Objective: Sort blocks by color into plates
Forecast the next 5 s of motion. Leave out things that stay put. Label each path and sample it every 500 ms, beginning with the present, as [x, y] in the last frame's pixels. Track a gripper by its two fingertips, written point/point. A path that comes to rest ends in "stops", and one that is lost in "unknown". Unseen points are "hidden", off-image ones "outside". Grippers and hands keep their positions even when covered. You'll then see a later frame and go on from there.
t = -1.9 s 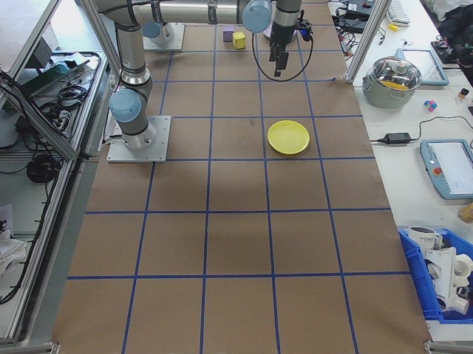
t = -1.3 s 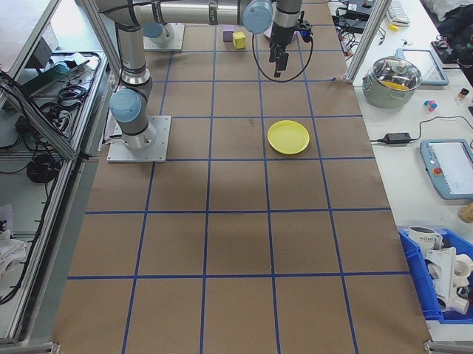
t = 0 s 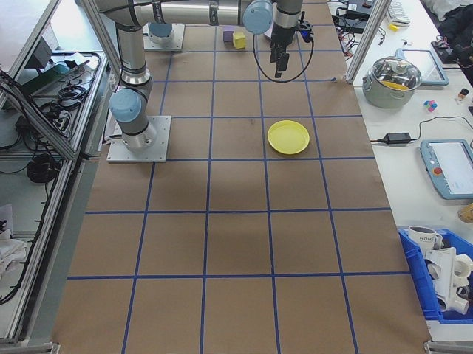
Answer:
robot's left gripper: [233, 13]/[234, 22] [231, 21]/[232, 30] [228, 26]/[229, 34] [228, 31]/[228, 32] [228, 30]/[228, 30] [236, 13]/[236, 13] [264, 1]/[264, 1] [276, 11]/[276, 14] [277, 12]/[279, 20] [279, 12]/[282, 20] [271, 1]/[275, 10]

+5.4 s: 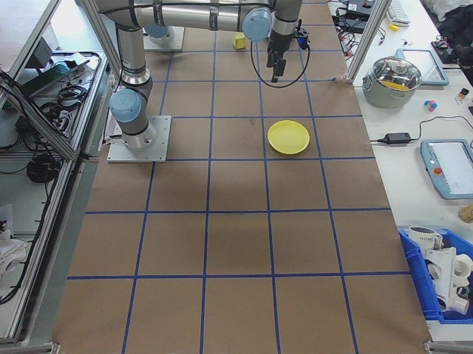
yellow block: [239, 40] [239, 40] [239, 40] [239, 40] [240, 47] [242, 55] [242, 64] [240, 72] [239, 81] stops
robot's left gripper: [253, 17]/[259, 26] [244, 26]/[251, 36] [239, 35]/[244, 43] [239, 40]/[240, 42] [242, 40]/[242, 41] [243, 52]/[244, 53] [237, 73]/[238, 75] [236, 75]/[238, 87] [240, 75]/[243, 86] [247, 61]/[249, 71] [258, 20]/[260, 30]

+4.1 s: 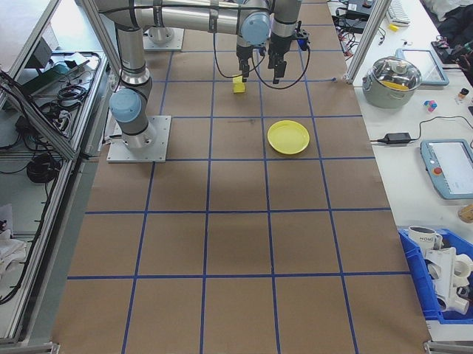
yellow block: [239, 83] [239, 83] [239, 83] [239, 83] [239, 83] [239, 83] [239, 83] [239, 83] [244, 79] [248, 75] [263, 95]
robot's left gripper: [241, 72]/[244, 83] [251, 53]/[252, 63] [259, 7]/[262, 17] outside outside outside outside stops
robot's right gripper: [271, 70]/[275, 84] [275, 68]/[281, 83] [272, 67]/[278, 82] [259, 55]/[261, 68] [246, 60]/[248, 72] [236, 72]/[238, 84] [235, 72]/[236, 85] [239, 84]/[239, 85] [241, 83]/[241, 83] [250, 78]/[250, 78] [274, 88]/[274, 88]

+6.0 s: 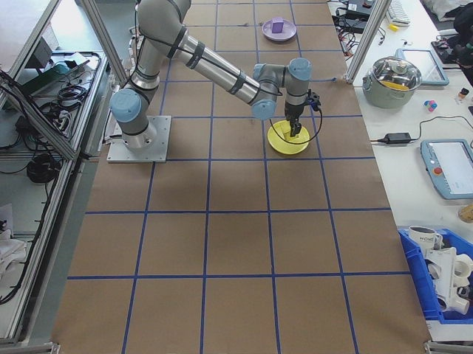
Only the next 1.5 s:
robot's right gripper: [289, 129]/[292, 137] [297, 122]/[303, 136] [296, 109]/[302, 123] [276, 80]/[280, 95]

